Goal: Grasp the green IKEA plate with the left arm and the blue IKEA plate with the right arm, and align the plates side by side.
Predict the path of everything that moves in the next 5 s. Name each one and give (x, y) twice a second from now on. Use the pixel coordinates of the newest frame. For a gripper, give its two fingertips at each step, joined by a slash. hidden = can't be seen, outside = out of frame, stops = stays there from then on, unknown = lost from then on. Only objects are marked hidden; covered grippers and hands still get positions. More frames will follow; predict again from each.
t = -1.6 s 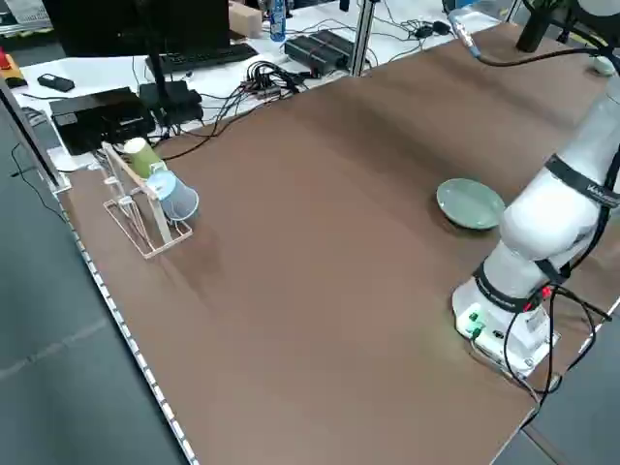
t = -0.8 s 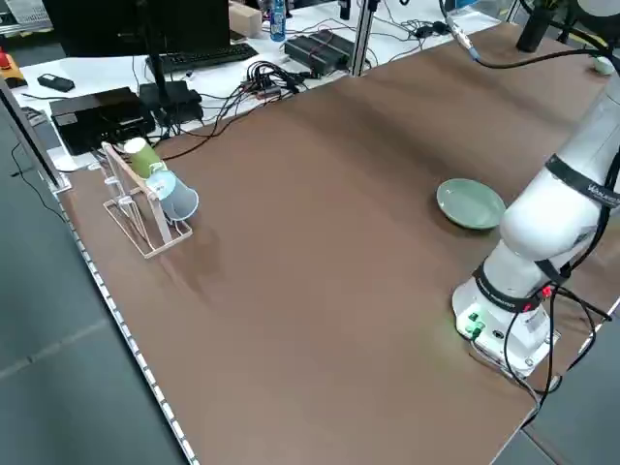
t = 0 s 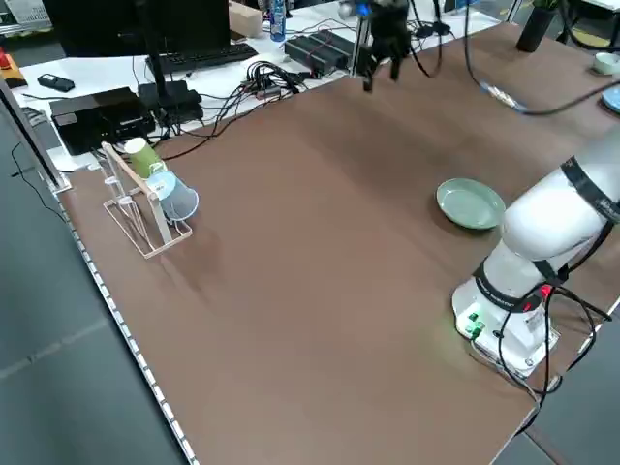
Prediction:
green plate: (471, 203) (471, 203) (471, 203) (472, 201) (474, 200) (476, 198) (477, 186) (478, 175) (479, 165) (479, 159) (478, 152)
left gripper: (368, 92)/(394, 80) (410, 124)/(434, 115) (452, 155)/(473, 150) (460, 168)/(479, 161) (467, 181)/(485, 173) (474, 194)/(491, 184) (466, 184)/(479, 176) (458, 174)/(467, 168) (454, 166)/(460, 161) (455, 158)/(460, 154) (455, 150)/(460, 146)

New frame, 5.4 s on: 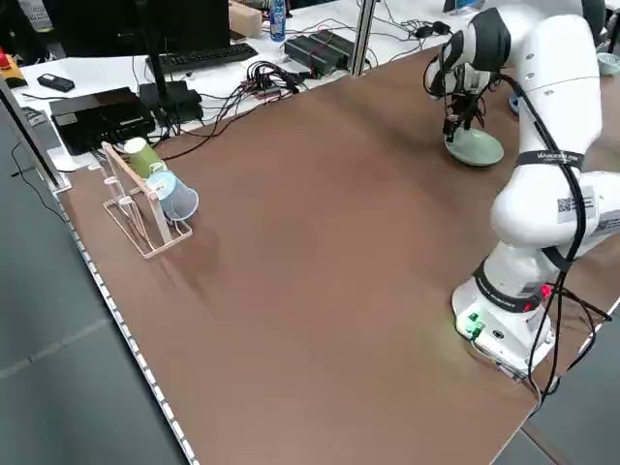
green plate: (474, 146) (472, 142) (470, 138) (467, 134) (464, 135) (460, 135) (456, 135) (451, 134) stops
blue plate: (534, 106) (526, 106) (518, 107) (508, 107) (504, 108) (500, 110) (495, 111) (489, 112) (485, 113) stops
left gripper: (449, 141)/(454, 138) (447, 139)/(451, 135) (444, 137)/(449, 133) (442, 133)/(447, 129) (441, 130)/(445, 126) (440, 128)/(444, 124) (440, 125)/(444, 122) (441, 123)/(445, 120) (442, 120)/(446, 117) stops
right gripper: (512, 104)/(516, 108) (505, 104)/(509, 108) (497, 105)/(502, 108) (489, 108)/(494, 111) (486, 109)/(491, 113) (484, 111)/(488, 114) (479, 113)/(484, 116) (474, 115)/(480, 119) (470, 116)/(476, 120) stops

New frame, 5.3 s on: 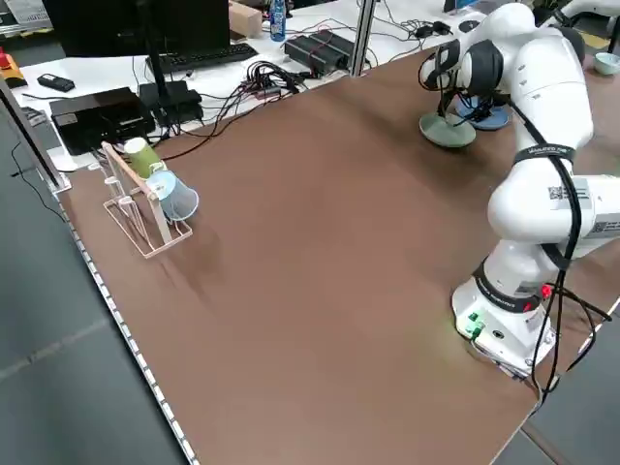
left gripper: (441, 116)/(445, 113) (440, 116)/(446, 111) (440, 116)/(448, 108) (440, 115)/(449, 106) (441, 112)/(452, 102) (442, 109)/(454, 99) (436, 97)/(449, 86) (418, 71)/(434, 60) (401, 45)/(418, 34) (384, 28)/(404, 18) (368, 24)/(393, 15)
right gripper: (467, 118)/(473, 121) (466, 118)/(472, 121) (464, 118)/(472, 121) (463, 117)/(472, 121) (460, 112)/(470, 115) (458, 107)/(469, 108) (456, 104)/(468, 105) outside outside outside outside

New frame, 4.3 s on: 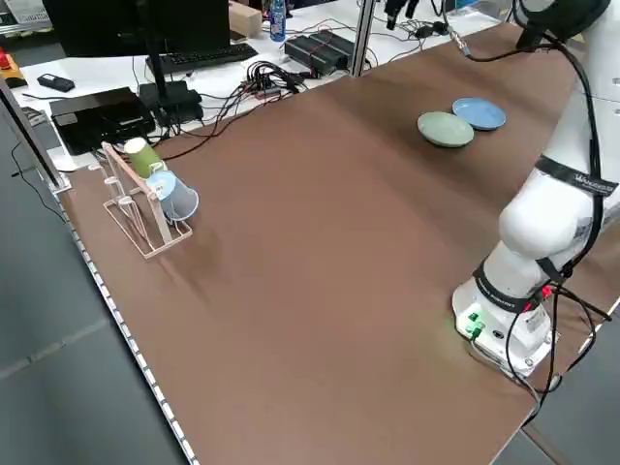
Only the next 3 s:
left gripper: (390, 29)/(409, 18) (375, 26)/(397, 16) (359, 22)/(386, 14) (343, 18)/(374, 12) stops

